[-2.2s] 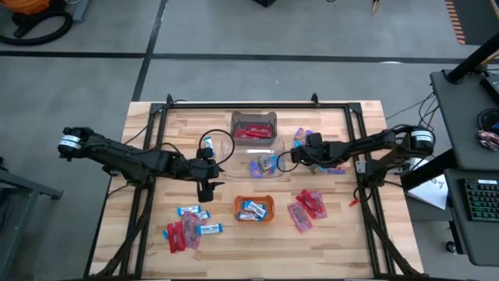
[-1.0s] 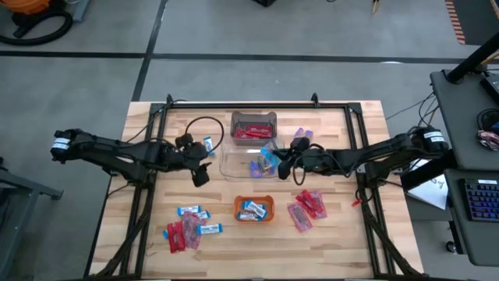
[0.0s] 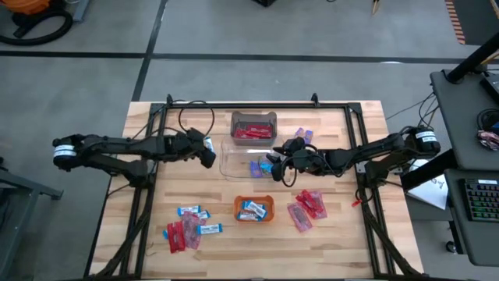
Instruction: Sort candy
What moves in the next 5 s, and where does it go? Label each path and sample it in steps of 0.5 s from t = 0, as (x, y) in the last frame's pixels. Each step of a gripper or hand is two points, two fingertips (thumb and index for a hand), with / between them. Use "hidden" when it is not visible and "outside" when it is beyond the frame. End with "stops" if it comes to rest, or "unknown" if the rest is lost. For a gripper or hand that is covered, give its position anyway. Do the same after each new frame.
white and blue candy bar: (209, 146) hidden hidden hidden (211, 144) (226, 164) (240, 184) (252, 200) stops
robot's left gripper: (203, 145)/(210, 150) (205, 143)/(212, 147) (205, 146)/(211, 149) (206, 146)/(207, 146) (211, 147)/(211, 147) (223, 183)/(223, 184) (240, 191)/(240, 192) (252, 202)/(252, 203) (253, 204)/(251, 208) (249, 200)/(247, 207) (234, 182)/(231, 190)
robot's right gripper: (267, 156)/(272, 149) (267, 156)/(273, 149) (267, 156)/(273, 149) (267, 156)/(273, 150) (266, 159)/(271, 152) (269, 163)/(273, 156) (277, 166)/(280, 159) (278, 168)/(281, 160) (278, 171)/(281, 163) (278, 171)/(281, 163) (286, 173)/(292, 168)

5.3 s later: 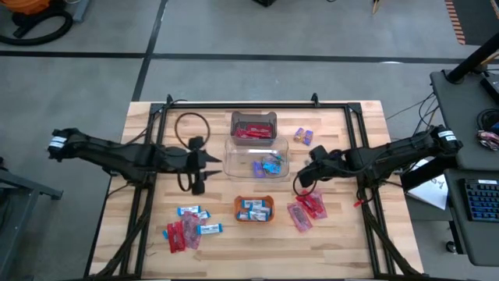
blue candy packet: hidden hidden hidden hidden hidden hidden hidden hidden hidden (287, 146) (274, 151)
hand on the left: outside outside outside outside outside outside outside (12, 186)/(8, 185) (10, 165)/(6, 172) (16, 130)/(14, 137) (25, 124)/(26, 131)
hand on the right: outside outside outside outside outside outside outside (55, 147)/(65, 155) (37, 69)/(49, 74) outside (39, 89)/(51, 93)
robot's left gripper: (221, 162)/(222, 170) (211, 149)/(213, 156) stops
robot's right gripper: (302, 172)/(309, 168) (312, 165)/(321, 161) (313, 167)/(320, 164) (314, 166)/(315, 166) (313, 153)/(313, 153) (315, 157)/(317, 156) (315, 162)/(323, 159) (316, 161)/(316, 161) (311, 145)/(311, 145) (275, 141)/(275, 141) (267, 145)/(273, 140)

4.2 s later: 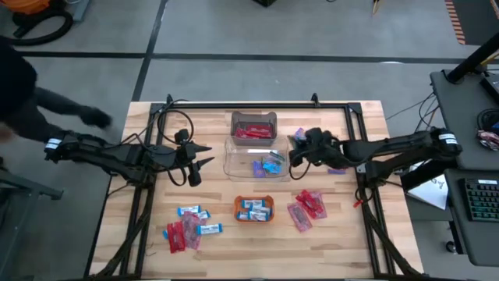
blue candy packet: (296, 143) (282, 148) (269, 154) (266, 156) (266, 156) (265, 156) (264, 156) (264, 156) (264, 156) (264, 156) hidden
pink candy packet: (190, 224) (190, 224) (190, 224) (190, 224) (190, 224) hidden hidden hidden hidden (196, 218) (198, 202)
hand on the left: (11, 134)/(7, 140) (20, 128)/(19, 135) (37, 132)/(36, 140) (48, 120)/(46, 127) outside outside outside outside outside outside outside
hand on the right: outside outside (40, 91)/(52, 94) (42, 91)/(54, 95) (27, 78)/(35, 82) (22, 67)/(29, 71) (28, 91)/(37, 94) (37, 129)/(47, 130) outside outside outside
robot's left gripper: (212, 149)/(214, 157) (212, 149)/(214, 157) (211, 151)/(213, 158) (201, 181)/(202, 187) (186, 214)/(188, 219) (187, 224)/(192, 228) (189, 219)/(195, 225) (191, 218)/(197, 224) (194, 221)/(195, 221) (193, 215)/(193, 215) (194, 194)/(194, 194)
robot's right gripper: (295, 141)/(295, 141) (270, 144)/(273, 142) (266, 150)/(272, 143) (265, 151)/(271, 144) (266, 151)/(271, 144) (267, 150)/(272, 142) (279, 136)/(285, 128) (272, 147)/(278, 138) (272, 147)/(277, 140) (272, 148)/(277, 140) (260, 158)/(264, 149)

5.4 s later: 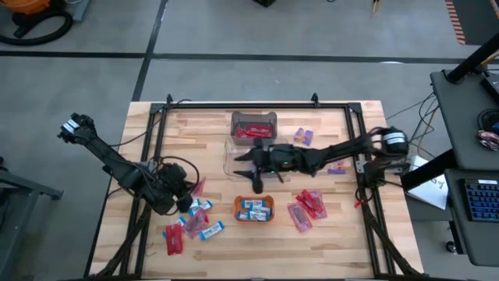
pink candy packet: (197, 188) (200, 187) (200, 187) (203, 178) (206, 169) hidden (245, 120) (243, 123) (245, 129) (250, 131) (252, 131)
robot's left gripper: (195, 185)/(195, 185) (197, 184)/(197, 184) (199, 183)/(199, 183) (199, 180)/(199, 181) (191, 172)/(194, 178) (190, 168)/(193, 174) (191, 167)/(194, 173) (191, 170)/(194, 175) (187, 193)/(189, 199) (184, 197)/(187, 207) (186, 200)/(188, 210)
robot's right gripper: (234, 171)/(234, 160) (210, 182)/(209, 171) (203, 186)/(202, 176) (203, 182)/(203, 181) (219, 142)/(219, 142) (261, 111)/(261, 111) (259, 117)/(260, 115) (252, 121)/(258, 114) (249, 143)/(252, 134) (258, 161)/(260, 151) (263, 168)/(265, 159)

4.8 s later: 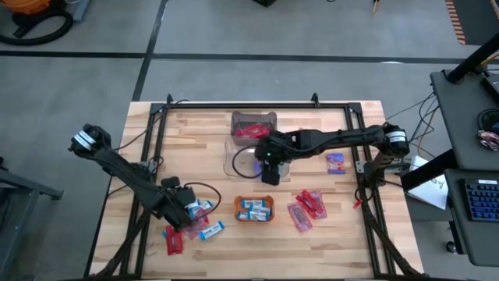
white and blue candy bar: (189, 206) hidden hidden (196, 194) (214, 175) (228, 160) (230, 159) (232, 158) (243, 173) (249, 205) (249, 202)
robot's left gripper: (184, 197)/(187, 207) (186, 202)/(188, 210) (186, 205)/(186, 205) (207, 197)/(207, 197) (222, 168)/(222, 168) (232, 157)/(233, 157) (233, 156)/(233, 157) (233, 156)/(235, 160) (226, 164)/(229, 174) (218, 167)/(220, 177) (217, 173)/(218, 183)
robot's right gripper: (261, 166)/(263, 157) (263, 171)/(264, 161) (262, 178)/(263, 168) (244, 181)/(244, 170) (235, 175)/(236, 164) (232, 155)/(237, 146) (232, 153)/(233, 151) (233, 153)/(233, 152) (241, 170)/(241, 170) (254, 202)/(254, 201) (254, 203)/(253, 197)

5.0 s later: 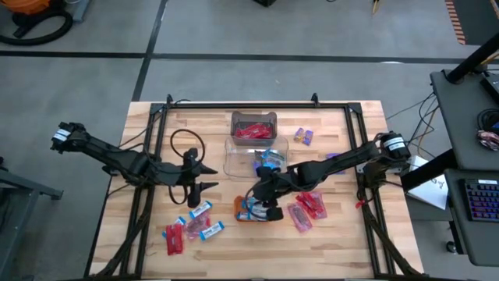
white and blue candy bar: (200, 209) (200, 209) (200, 209) (200, 209) (200, 209) (200, 196) (195, 193) (195, 194) (201, 195) (211, 196) (223, 195)
robot's left gripper: (217, 173)/(218, 183) (207, 189)/(207, 198) (199, 203)/(199, 211) (195, 202)/(196, 210) (195, 203)/(196, 210) (194, 197)/(194, 197) (191, 193)/(192, 199) (189, 191)/(191, 199) (190, 194)/(190, 194) (210, 198)/(210, 198) (226, 196)/(226, 196)
robot's right gripper: (254, 203)/(253, 197) (256, 203)/(255, 196) (266, 203)/(265, 196) (269, 207)/(268, 200) (279, 203)/(279, 196) (279, 200)/(279, 193) (278, 199)/(278, 192) (278, 200)/(278, 193) (275, 201)/(274, 194) (250, 200)/(249, 192) (233, 194)/(232, 181)

